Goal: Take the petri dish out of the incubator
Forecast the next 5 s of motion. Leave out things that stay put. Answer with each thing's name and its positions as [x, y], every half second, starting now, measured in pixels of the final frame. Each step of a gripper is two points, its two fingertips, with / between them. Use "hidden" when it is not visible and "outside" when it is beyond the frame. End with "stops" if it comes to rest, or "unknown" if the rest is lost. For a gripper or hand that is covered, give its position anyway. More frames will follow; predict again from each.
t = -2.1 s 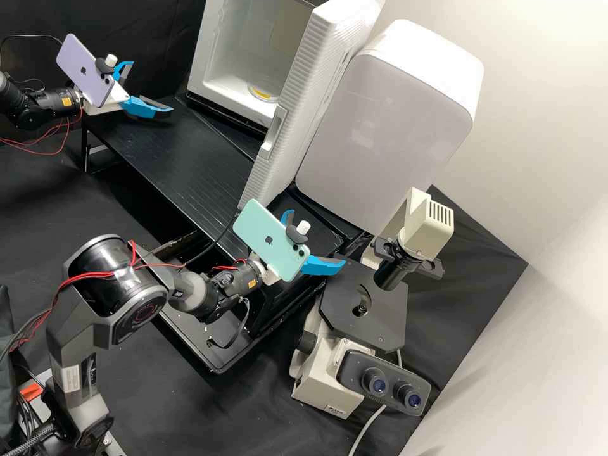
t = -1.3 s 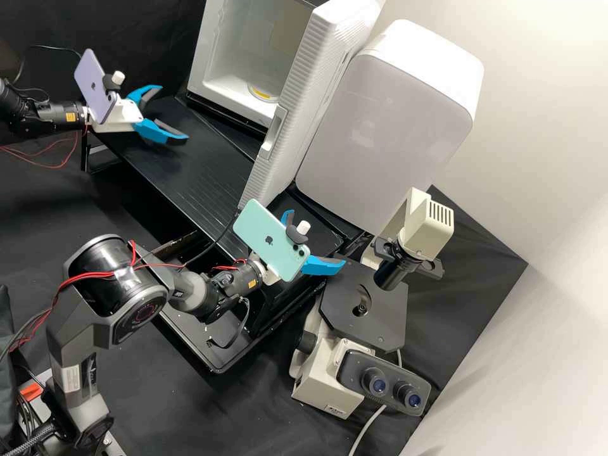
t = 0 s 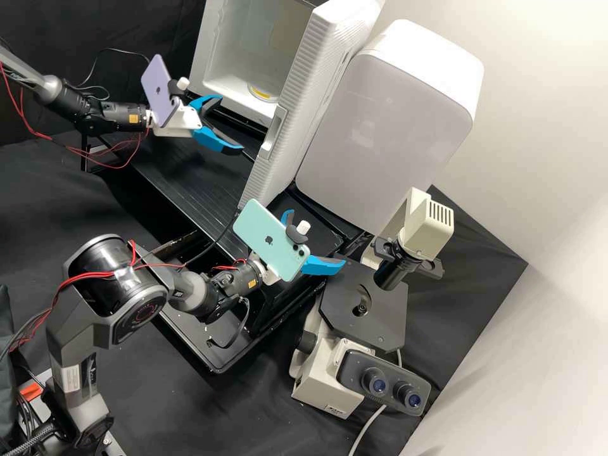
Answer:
left gripper: [222, 97]/[244, 149] [237, 80]/[265, 127] [249, 89]/[273, 133] [245, 85]/[272, 127] [231, 72]/[264, 113] [229, 68]/[264, 106] [234, 67]/[270, 105] [236, 66]/[271, 105] [236, 66]/[271, 105] [234, 61]/[270, 99] [233, 59]/[269, 97]

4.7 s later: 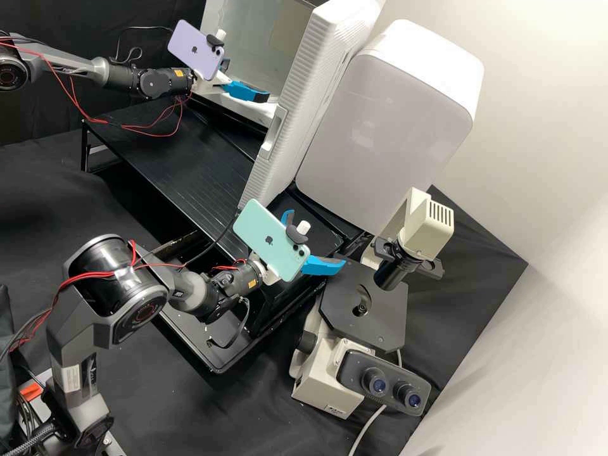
left gripper: [234, 58]/[270, 95] [233, 60]/[268, 98] [237, 63]/[271, 101] [242, 65]/[275, 104] [248, 67]/[280, 105] stops

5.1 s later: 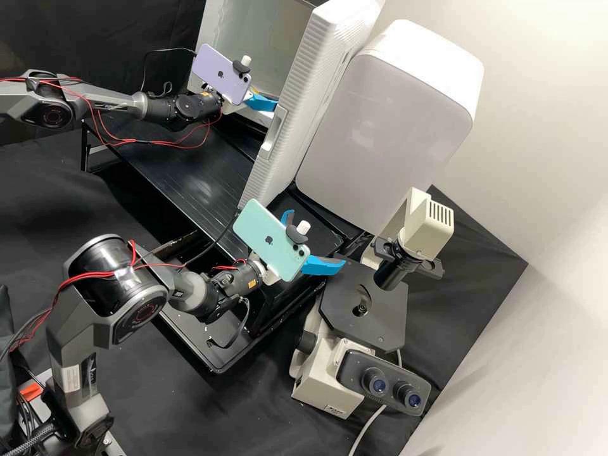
clear petri dish with yellow label: [265, 89] [265, 89] [265, 89] [265, 89] [265, 89] [265, 88] [260, 87] [255, 87] [255, 84] [251, 87] [231, 105]
left gripper: [249, 67]/[283, 105] [249, 67]/[283, 105] [249, 68]/[283, 104] [251, 70]/[282, 101] [256, 74]/[281, 98] [257, 75]/[281, 95] [251, 73]/[277, 96] [245, 70]/[275, 95] [245, 67]/[274, 92] [241, 70]/[269, 98] [223, 85]/[247, 120]

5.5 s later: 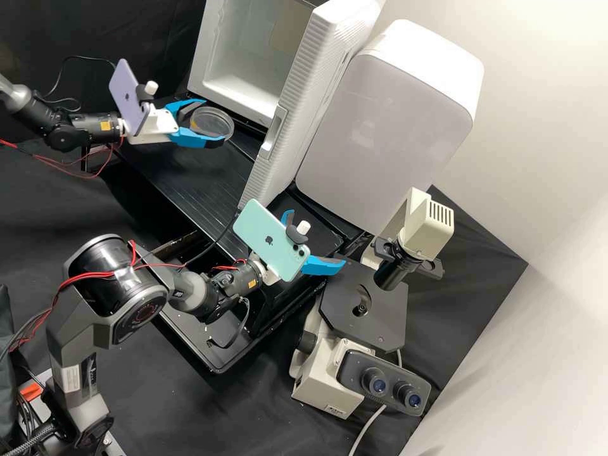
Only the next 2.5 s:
clear petri dish with yellow label: [212, 123] [193, 149] [185, 161] [191, 169] stops
left gripper: [206, 101]/[225, 142] [190, 124]/[203, 166] [184, 137]/[196, 178] [190, 146]/[200, 186] [189, 142]/[201, 188] [187, 139]/[201, 189]

